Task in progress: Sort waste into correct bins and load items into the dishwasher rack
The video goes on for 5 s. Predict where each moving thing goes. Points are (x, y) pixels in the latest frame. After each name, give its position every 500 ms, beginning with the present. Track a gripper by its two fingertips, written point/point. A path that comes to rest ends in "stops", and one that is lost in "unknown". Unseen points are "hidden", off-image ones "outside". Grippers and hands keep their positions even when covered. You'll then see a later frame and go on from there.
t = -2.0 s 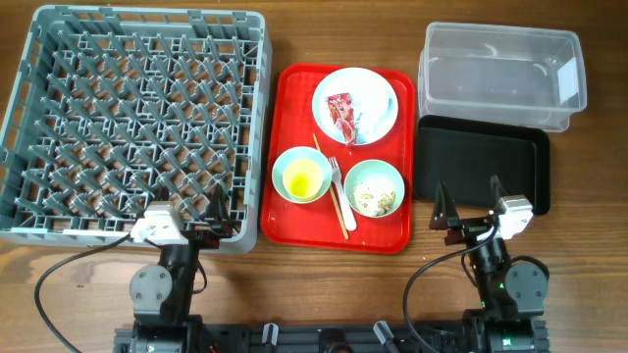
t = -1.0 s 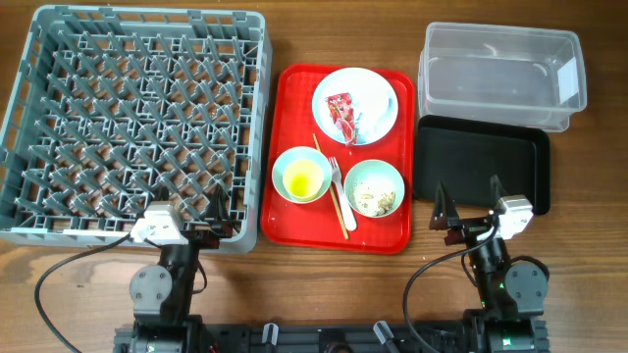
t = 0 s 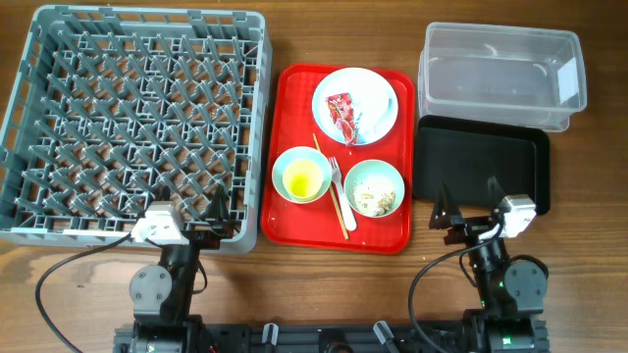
crumpled white napkin: (370, 106) (370, 106) (370, 106) (370, 106) (370, 106) (381, 94) (440, 94) (479, 93) stops
red wrapper: (342, 117) (342, 117) (342, 117) (342, 117) (342, 117) (339, 116) (339, 116) (346, 109) (379, 90) (444, 77) (444, 77)
robot's left gripper: (169, 187)/(218, 186) (163, 181)/(216, 177) (165, 168)/(217, 161) stops
robot's right gripper: (440, 181)/(487, 178) (425, 130)/(473, 128) (411, 81)/(458, 73) (370, 46)/(412, 47) (360, 103)/(379, 107) (390, 83)/(391, 83) (395, 36)/(440, 47) (337, 124)/(363, 121) (392, 83)/(393, 83) (443, 47)/(486, 70) (379, 158)/(423, 160)

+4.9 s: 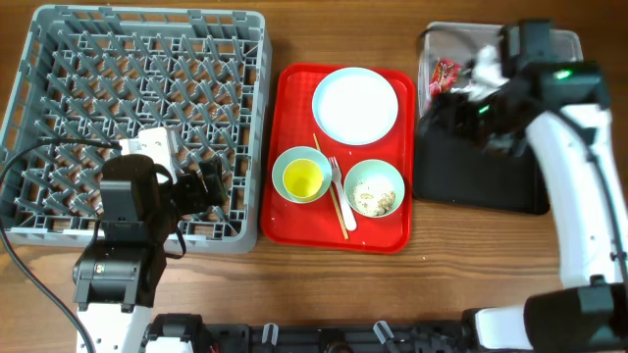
green bowl: (374, 188) (374, 188) (374, 188) (374, 188) (386, 178) (413, 148) (434, 145) (458, 137) (461, 126) (457, 131) (433, 123)
rice and food scraps: (374, 197) (374, 197) (374, 197) (374, 197) (386, 184) (414, 154) (441, 156) (463, 174) stops
robot's right gripper: (416, 131)/(463, 141) (342, 165)/(380, 173) (345, 170)/(365, 175) (345, 173)/(356, 176) (349, 180)/(351, 180) (388, 140)/(389, 140) (425, 134)/(425, 134) (467, 117)/(467, 117) (474, 105)/(474, 106) (466, 115)/(466, 116) (418, 117)/(418, 118)

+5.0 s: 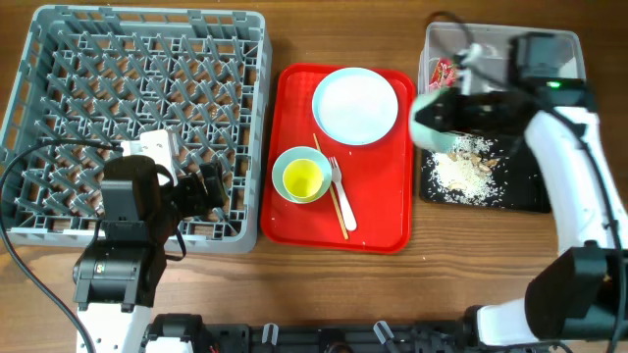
green bowl: (433, 123) (351, 106) (347, 114) stops
yellow cup: (302, 178) (302, 178) (302, 178) (302, 178) (303, 179) (304, 180) (309, 127) (300, 120) (293, 127) (241, 139) (177, 151)
robot's left gripper: (166, 172)/(218, 165) (166, 172)/(218, 165) (166, 172)/(218, 165) (166, 172)/(218, 165) (166, 172)/(218, 165) (166, 172)/(218, 165) (218, 141)/(259, 142) (272, 117)/(288, 145) (276, 123)/(286, 144) (259, 131)/(269, 140) (165, 160)/(182, 150)
robot's right gripper: (418, 117)/(418, 118) (339, 102)/(340, 102) (326, 133)/(338, 130) (316, 143)/(338, 136) (313, 181)/(327, 179) (320, 182)/(320, 182) (336, 119)/(336, 119) (314, 121)/(314, 122) (302, 133)/(302, 133) (316, 116)/(328, 122) (414, 124)/(440, 130)

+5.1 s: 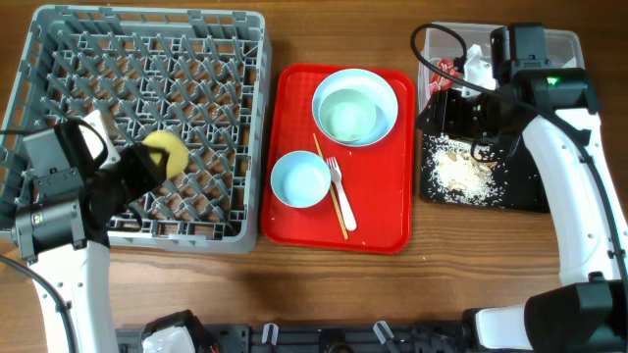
yellow cup: (164, 154) (156, 169) (160, 169) (170, 166) (169, 178) (163, 173) hidden hidden hidden (159, 176) (159, 176)
light blue bowl: (300, 179) (300, 179) (300, 179) (300, 179) (300, 179) (300, 179) (300, 179) (299, 170) (295, 150) (234, 101) (192, 80)
robot's left gripper: (143, 168)/(163, 156) (135, 180)/(156, 167) (150, 173)/(171, 163) (147, 170)/(169, 160) (142, 187)/(188, 164) (225, 216)/(225, 216) (211, 228)/(225, 221) (292, 151)/(323, 156) (328, 192)/(328, 192) (265, 91)/(265, 91) (197, 72)/(197, 72)
robot's right gripper: (417, 123)/(444, 129) (418, 126)/(444, 132) (418, 128)/(444, 134) (418, 129)/(444, 135) (418, 130)/(444, 136) (418, 130)/(444, 136) (418, 131)/(445, 138) (457, 131)/(506, 151) stops

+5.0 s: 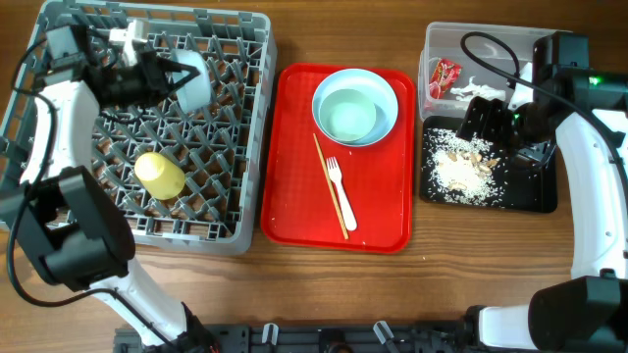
green bowl: (347, 114) (347, 114) (347, 114) (347, 114) (345, 113) (316, 95) (251, 57) (225, 54) (220, 57) (204, 75) (199, 85)
light blue bowl: (192, 80) (170, 100) (168, 111) hidden (168, 115) stops
robot's left gripper: (197, 72)/(197, 72) (160, 113)/(163, 108) (153, 95)/(184, 75) (322, 52)/(371, 67) (350, 119)/(374, 128) (363, 109)/(363, 109) (252, 34)/(252, 34) (218, 43)/(218, 43) (221, 47)/(221, 47) (201, 58)/(202, 41) (158, 52)/(159, 23)
robot's right gripper: (458, 134)/(507, 154) (458, 134)/(507, 154) (459, 134)/(507, 154) (497, 138)/(544, 167) stops

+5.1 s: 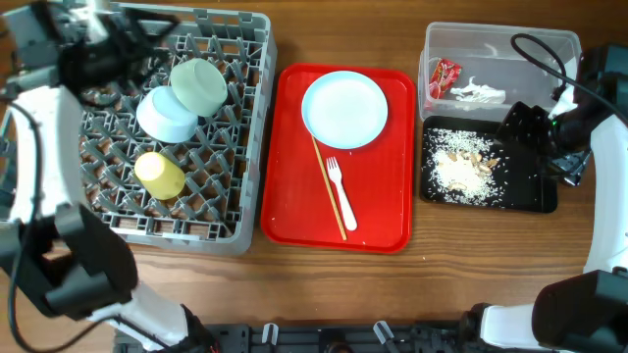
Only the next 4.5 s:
wooden chopstick: (329, 188) (329, 188) (329, 188) (330, 188) (330, 188) (329, 188) (317, 188) (309, 187) (299, 173) (274, 139)
robot's left gripper: (168, 53)/(178, 24) (287, 95)/(334, 93) (288, 171)/(335, 159) (292, 205)/(331, 194) (291, 205)/(329, 196) (297, 199)/(335, 190) (306, 199)/(320, 196) (308, 199)/(319, 196) (312, 198)/(313, 198) (251, 130)/(251, 130)

